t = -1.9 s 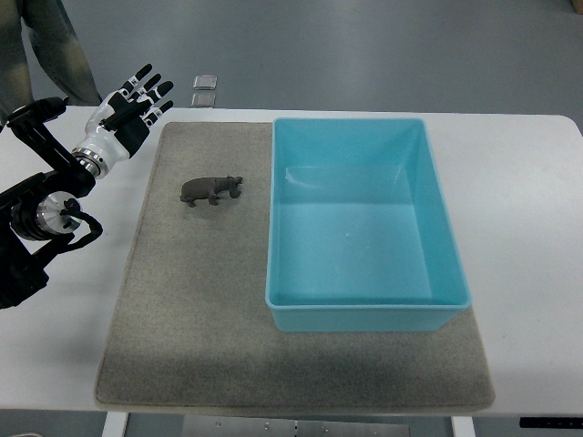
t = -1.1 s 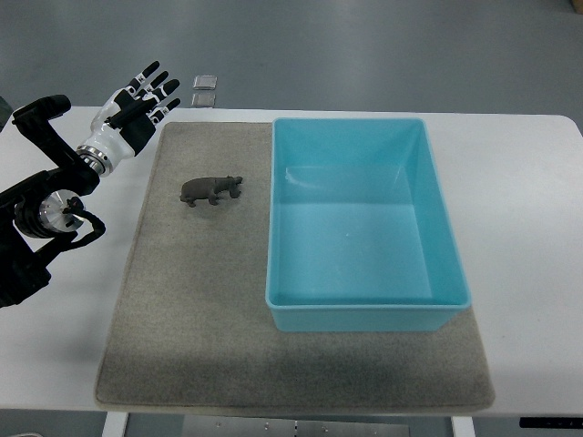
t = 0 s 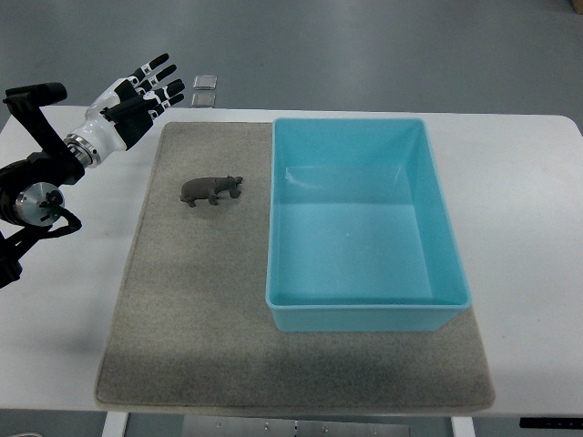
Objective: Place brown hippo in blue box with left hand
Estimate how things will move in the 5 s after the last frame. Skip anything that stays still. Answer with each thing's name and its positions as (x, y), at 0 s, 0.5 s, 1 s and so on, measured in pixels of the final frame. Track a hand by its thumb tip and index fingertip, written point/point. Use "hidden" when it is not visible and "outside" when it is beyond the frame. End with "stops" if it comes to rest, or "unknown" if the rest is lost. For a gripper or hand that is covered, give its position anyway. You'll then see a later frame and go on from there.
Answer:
brown toy hippo: (210, 189) (210, 189) (210, 189) (210, 189) (210, 189) (210, 189) (210, 189) (210, 189) (210, 188) (208, 184) (207, 135)
black and white robot hand: (183, 86)/(168, 56) (193, 109)/(184, 65) (189, 115)/(186, 58) (192, 164)/(202, 100) (198, 192)/(214, 136) (204, 200)/(223, 154) (205, 201)/(223, 162) (205, 201)/(222, 169) (207, 197)/(221, 175) (206, 192)/(218, 174) (203, 145)/(216, 125)

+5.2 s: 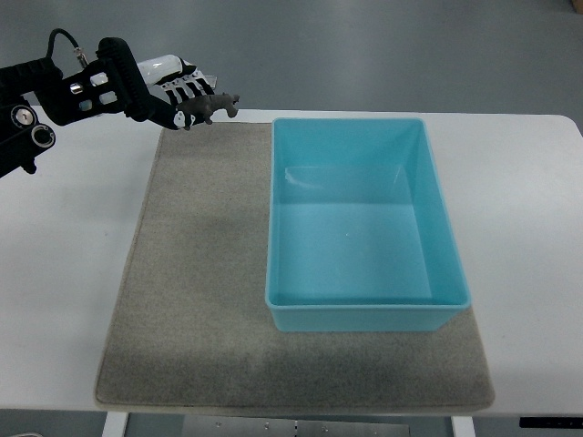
brown toy hippo: (207, 107) (294, 73) (375, 157) (378, 200) (372, 237) (372, 250) (374, 239) stops
black and white robot hand: (202, 118)/(215, 96) (287, 86)/(303, 61) (364, 167)/(386, 147) (368, 208)/(390, 191) (361, 245)/(385, 230) (360, 260)/(386, 238) (357, 250)/(408, 189) (328, 146)/(346, 93) (269, 34)/(245, 0) (197, 20)/(168, 0) (152, 16)/(123, 5)

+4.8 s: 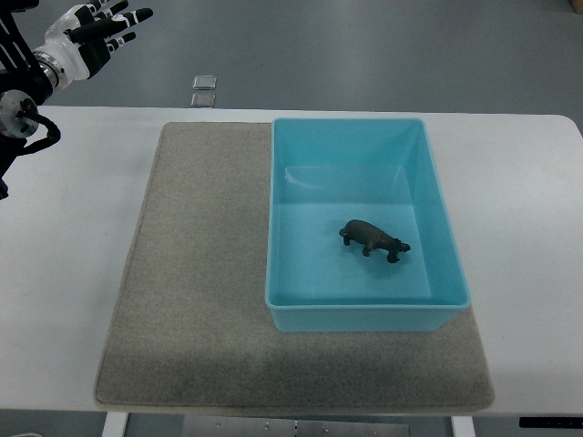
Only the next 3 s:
black and white robot hand: (152, 12)/(121, 0) (152, 23)/(127, 12) (151, 35)/(132, 24) (156, 46)/(140, 35) (162, 50)/(146, 41) stops

